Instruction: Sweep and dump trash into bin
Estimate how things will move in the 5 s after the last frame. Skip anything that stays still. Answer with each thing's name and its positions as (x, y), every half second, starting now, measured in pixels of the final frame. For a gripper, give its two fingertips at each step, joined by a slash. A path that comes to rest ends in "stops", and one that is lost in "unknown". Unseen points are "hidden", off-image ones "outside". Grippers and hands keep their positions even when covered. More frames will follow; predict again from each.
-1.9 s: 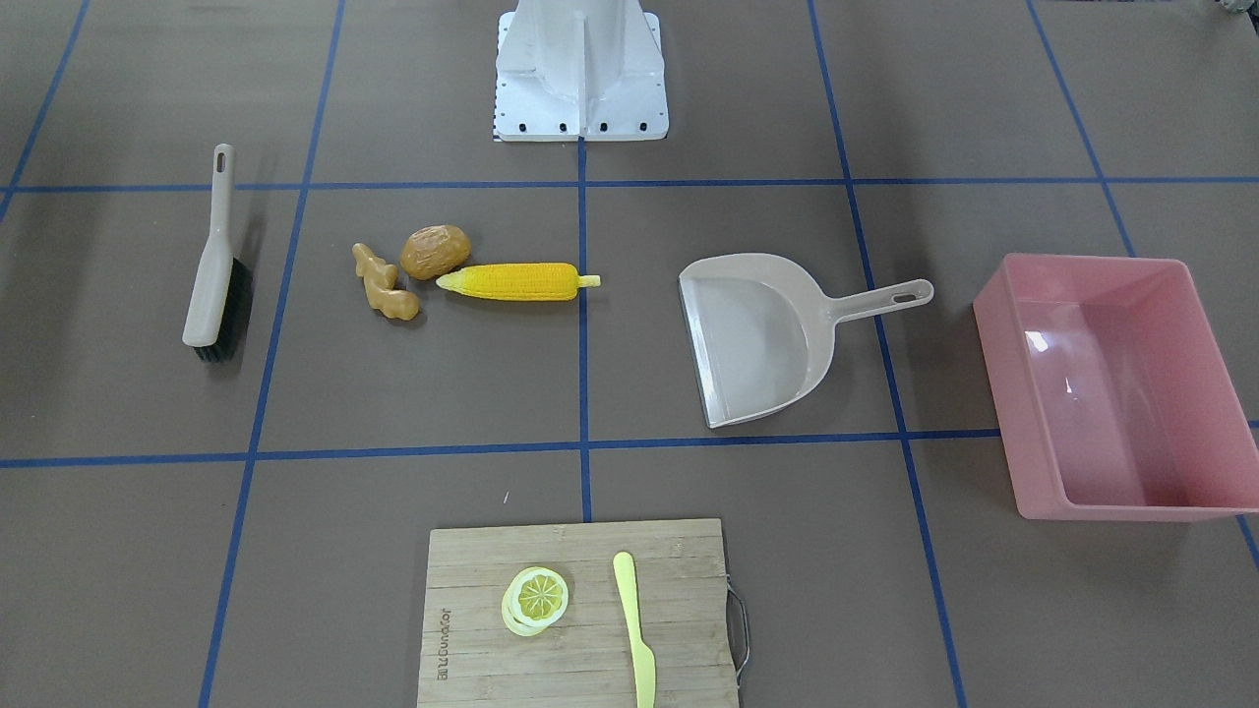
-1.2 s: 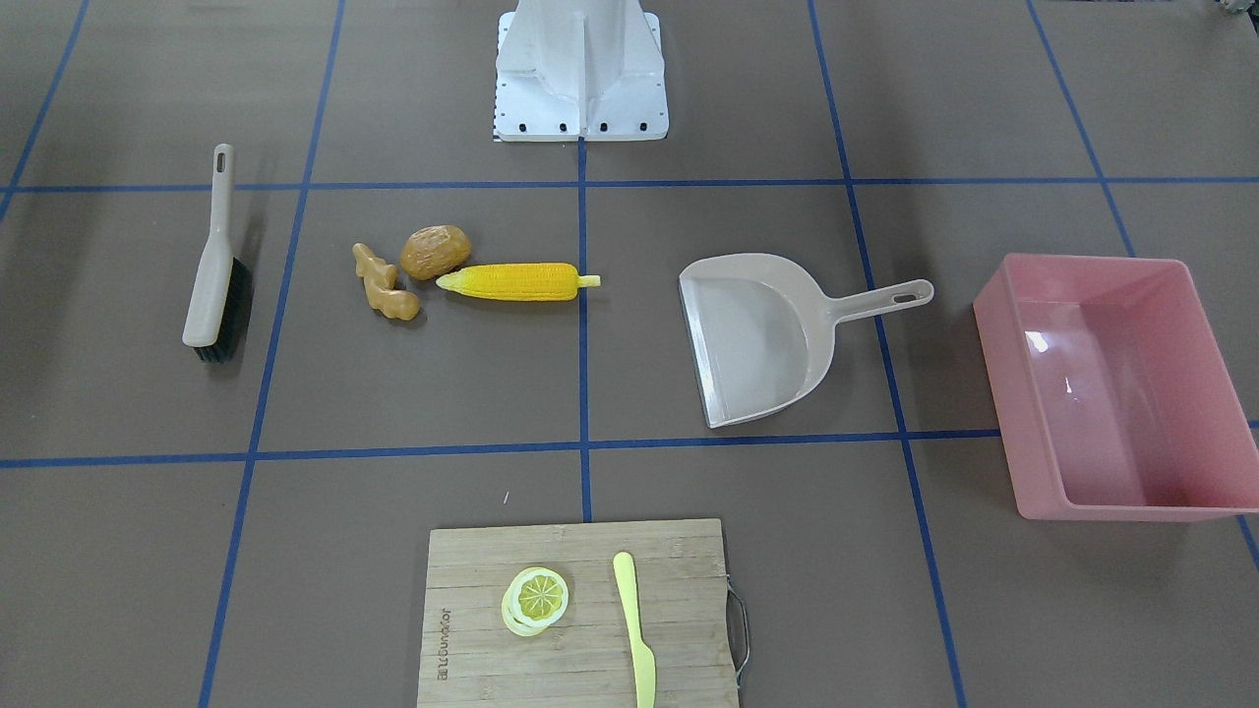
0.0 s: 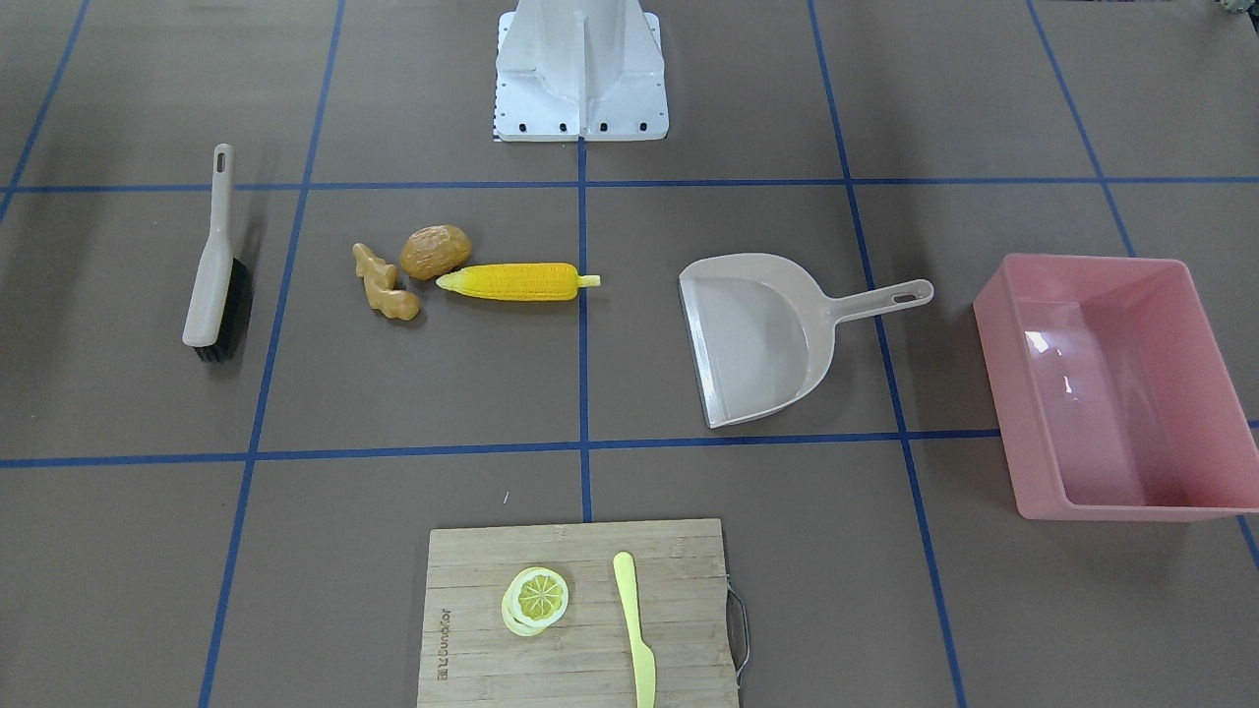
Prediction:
robot's left gripper: outside outside outside outside/(1215, 170) (1229, 165)/(1135, 144) (1127, 193)/(1036, 155) (1050, 247)/(989, 188) (987, 307)/(948, 244) (914, 314)/(889, 252) (904, 316)/(879, 256) (904, 340)/(880, 280)
robot's right gripper: outside outside outside (108, 188)/(44, 191) (228, 183)/(167, 185) (255, 199)/(198, 200) (263, 204)/(214, 204) (259, 202)/(228, 202) (258, 201)/(227, 201) (252, 201)/(225, 200) (246, 200)/(228, 199)

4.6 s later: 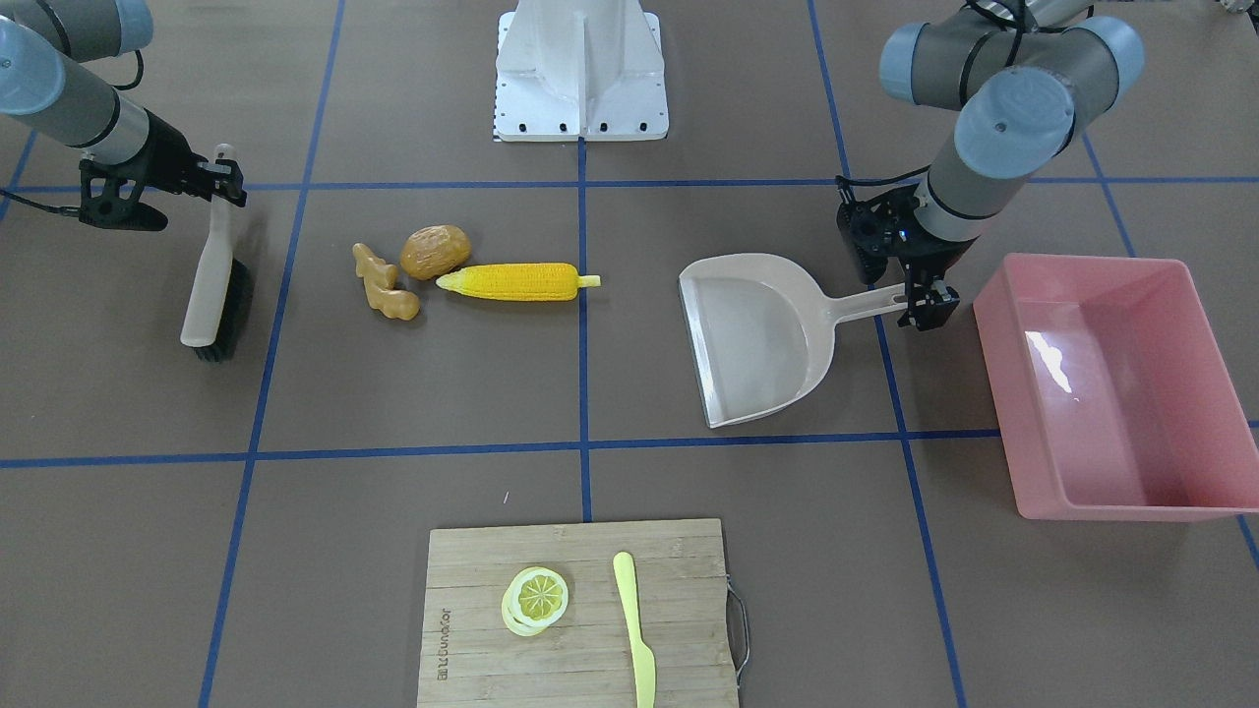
white hand brush with black bristles: (216, 271) (225, 257) (234, 242) (243, 225) (252, 200) (262, 175) (281, 165) (302, 158) (323, 151) (320, 171) (333, 183)
beige dustpan: (773, 334) (773, 334) (773, 334) (766, 334) (741, 333) (716, 332) (694, 315) (673, 294) (652, 273) stops
robot's left gripper: (905, 322)/(880, 261) (904, 342)/(879, 282) (897, 343)/(874, 286) (880, 320)/(875, 308) (874, 309)/(873, 308) (831, 302)/(830, 301) (777, 279)/(777, 278) (755, 261)/(755, 260) stops
robot's right gripper: (250, 201)/(227, 200) (245, 198)/(227, 196) (259, 176)/(241, 176) (276, 148)/(258, 151) (277, 119)/(261, 124) (285, 96)/(269, 99) (306, 87)/(290, 89) (343, 73)/(328, 74) (353, 75)/(337, 76) (348, 98)/(333, 100) (352, 109)/(337, 112)

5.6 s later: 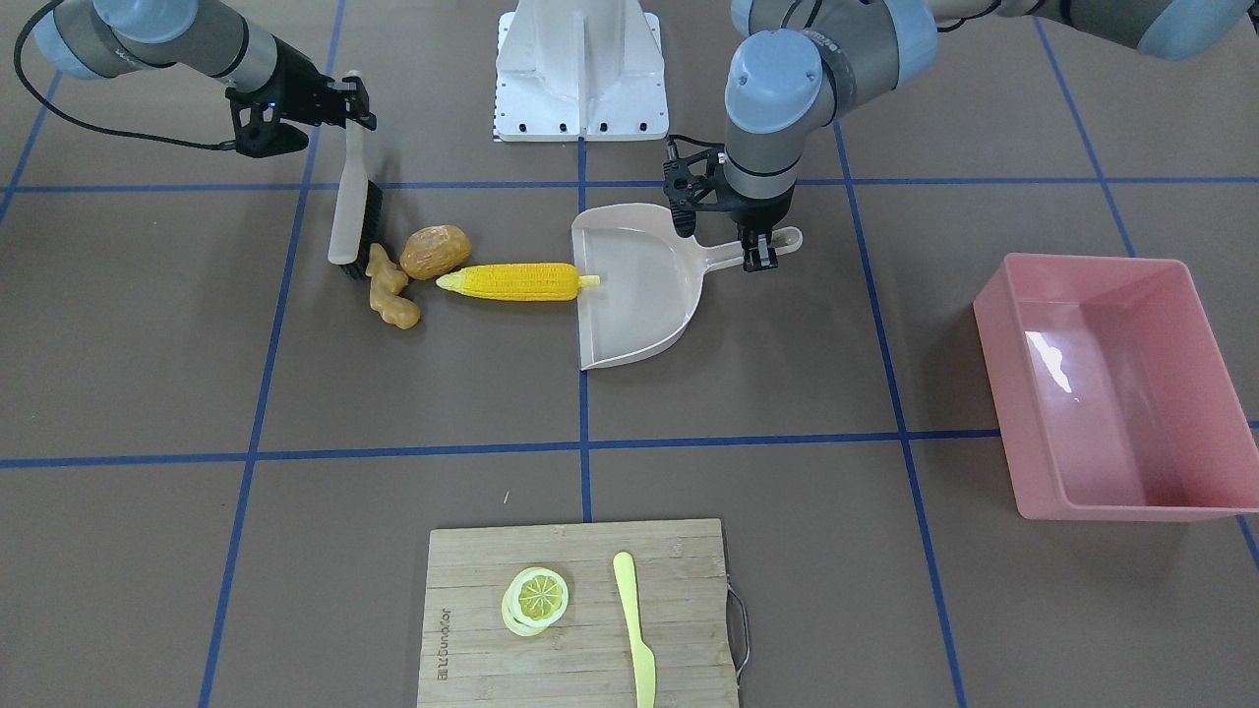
white hand brush with black bristles: (354, 193) (401, 195) (448, 196) (490, 192) (478, 199) (405, 221) (333, 242) (343, 251) (392, 259) (434, 259) (468, 252)
yellow corn cob: (517, 281) (520, 290) (523, 299) (523, 300) (523, 299) (523, 298) (523, 297) (523, 297) (532, 296) (544, 298) (556, 304)
brown potato: (435, 250) (463, 248) (491, 246) (527, 243) (547, 242) stops
tan ginger root: (390, 287) (405, 297) (420, 307) (423, 306) (423, 305) (423, 305) (423, 305) (424, 305) (450, 300) (481, 293) (506, 286)
robot's right gripper: (379, 125)/(364, 128) (421, 134)/(405, 137) (466, 128)/(450, 131) (511, 116)/(494, 119) (522, 117)/(505, 120) (456, 143)/(439, 144) (350, 171)/(332, 173) (353, 174)/(335, 177) (401, 185)/(384, 189) (462, 189)/(445, 193) (487, 178)/(469, 182)

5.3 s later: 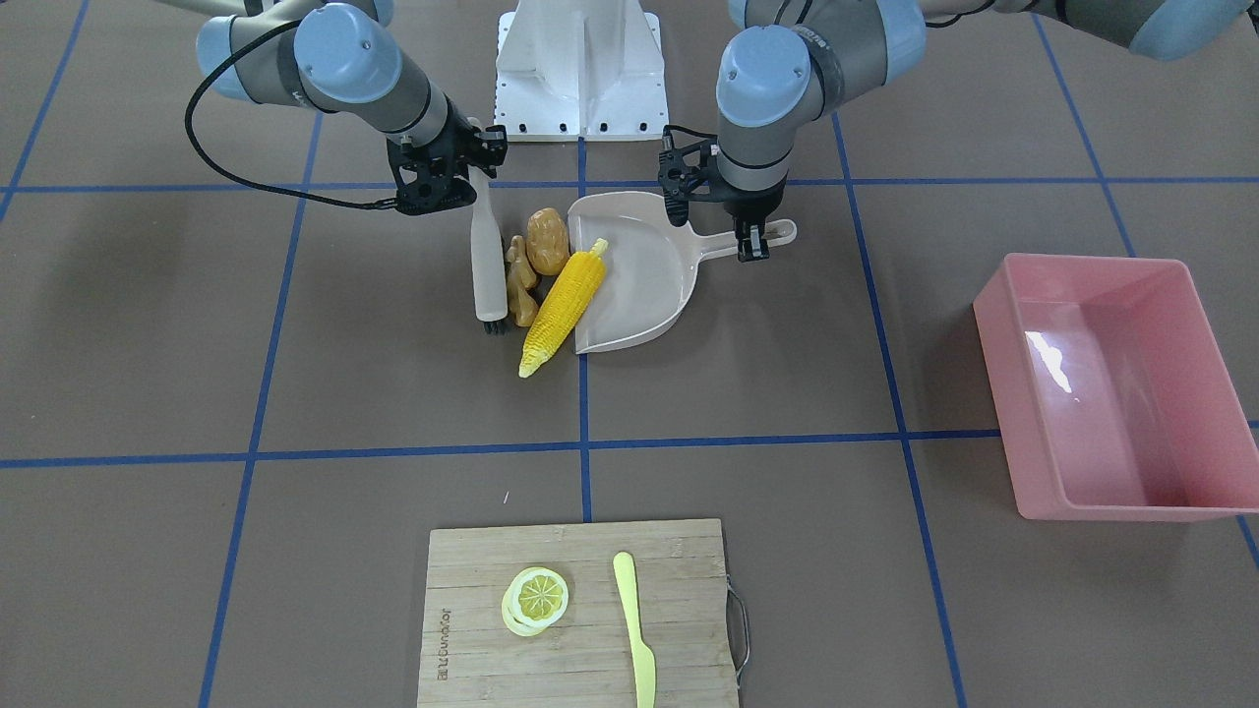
white hand brush with black bristles: (488, 248) (516, 236) (544, 224) (572, 213) (523, 236) (475, 259) (425, 289) (373, 336) (321, 382) (236, 371) (146, 349)
beige dustpan: (649, 269) (649, 269) (649, 268) (649, 267) (645, 266) (640, 265) (649, 267) (689, 280) (730, 293) (870, 289) (1027, 282)
yellow corn cob: (563, 307) (573, 311) (584, 316) (594, 321) (588, 320) (582, 319) (597, 322) (659, 334) (721, 346) (873, 339) (1041, 329)
brown potato: (547, 242) (575, 241) (604, 239) (631, 238) (626, 236) (621, 234) (630, 234) (671, 243) (712, 251) (842, 242) (989, 231)
tan ginger root: (521, 281) (548, 273) (575, 265) (602, 258) (595, 256) (589, 255) (596, 258) (635, 271) (675, 285) (809, 280) (960, 271)
robot's left gripper: (746, 248)/(745, 247) (746, 248)/(746, 247) (746, 247)/(746, 247) (745, 246)/(745, 245) (742, 243)/(742, 242) (741, 241)/(741, 240) (732, 245)/(732, 244) (751, 238)/(750, 237) (824, 246)/(823, 245) (988, 244)/(987, 244) (1152, 210)/(1151, 209)
robot's right gripper: (497, 172)/(479, 176) (529, 157)/(512, 160) (564, 147)/(546, 150) (585, 139)/(567, 142) (568, 141)/(550, 144) (516, 157)/(497, 159) (456, 208)/(437, 210) (444, 257)/(424, 261) (378, 298)/(357, 301) (195, 281)/(174, 282) (140, 256)/(120, 256)

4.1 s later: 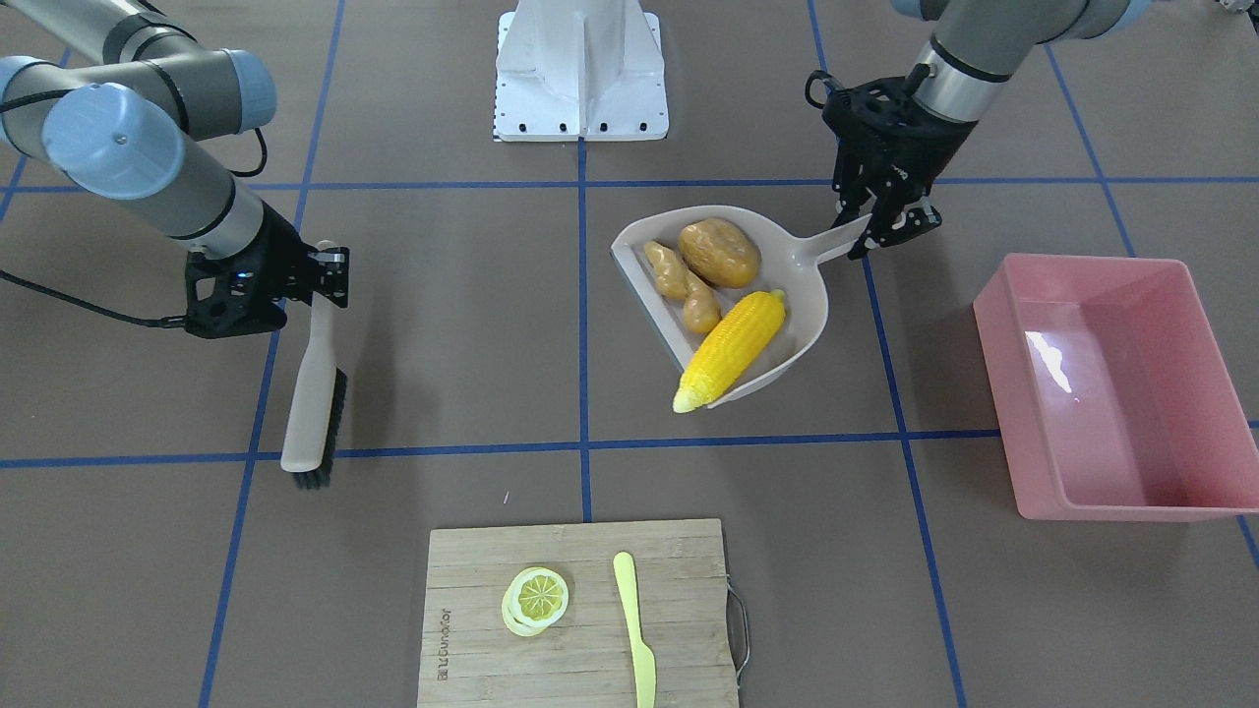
white hand brush with black bristles: (313, 389) (223, 368) (133, 346) (96, 332) (104, 324) (111, 316) stops
beige dustpan: (736, 295) (893, 288) (1051, 281) (1144, 275) (1184, 272) (1225, 268) (1247, 274) (1256, 277) (1254, 277) (1252, 277) (1239, 279)
yellow corn cob: (730, 348) (898, 338) (1066, 327) (1163, 319) (1204, 312) (1245, 306) hidden hidden hidden (1133, 419) (1146, 423)
brown potato: (718, 252) (864, 241) (1011, 229) (1100, 221) (1144, 215) (1187, 209) (1212, 218) (1191, 239) (1122, 269) (1053, 300) (1037, 307)
tan ginger root: (681, 287) (832, 278) (983, 269) (1075, 263) (1118, 259) (1161, 254) (1189, 267) (1175, 290) (1117, 320) (1060, 351) (1047, 358)
robot's left gripper: (843, 248)/(842, 247) (1017, 240)/(1016, 239) (1168, 209)/(1167, 208) (1255, 213)/(1254, 212) outside outside outside outside outside outside outside
robot's right gripper: (354, 302)/(334, 304) (176, 274)/(156, 275) (138, 256)/(118, 256) (139, 254)/(120, 254) (143, 252)/(121, 252) (153, 250)/(97, 250) (63, 277)/outside outside outside outside outside

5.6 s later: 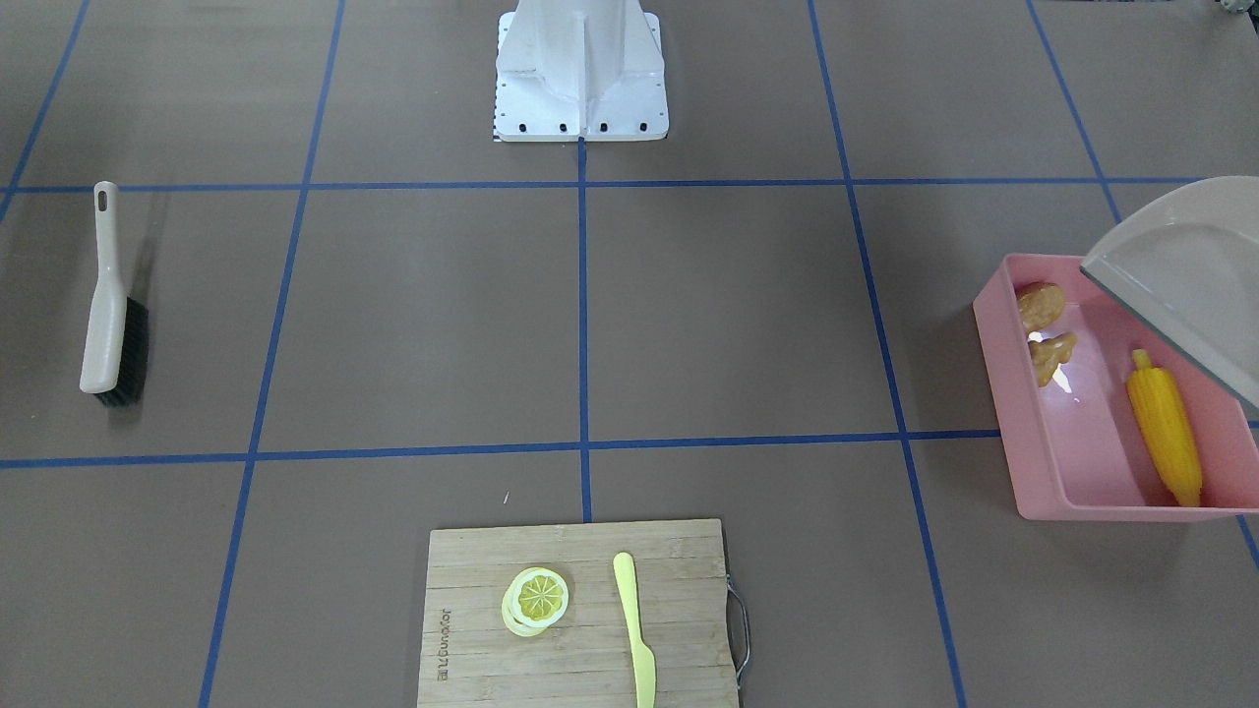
beige dustpan: (1220, 281) (1059, 287) (898, 293) (802, 298) (757, 303) (736, 308) (727, 314) (722, 320) stops
robot's left gripper: outside (1219, 232)/(1218, 231) (1033, 282)/(1033, 281) (889, 298)/(889, 297) (855, 297)/(855, 297) (837, 306)/(837, 305) (828, 311)/(828, 310) (825, 319)/(823, 304) (827, 331)/(822, 285) (858, 325)/(821, 264) (1050, 359)/(976, 308)

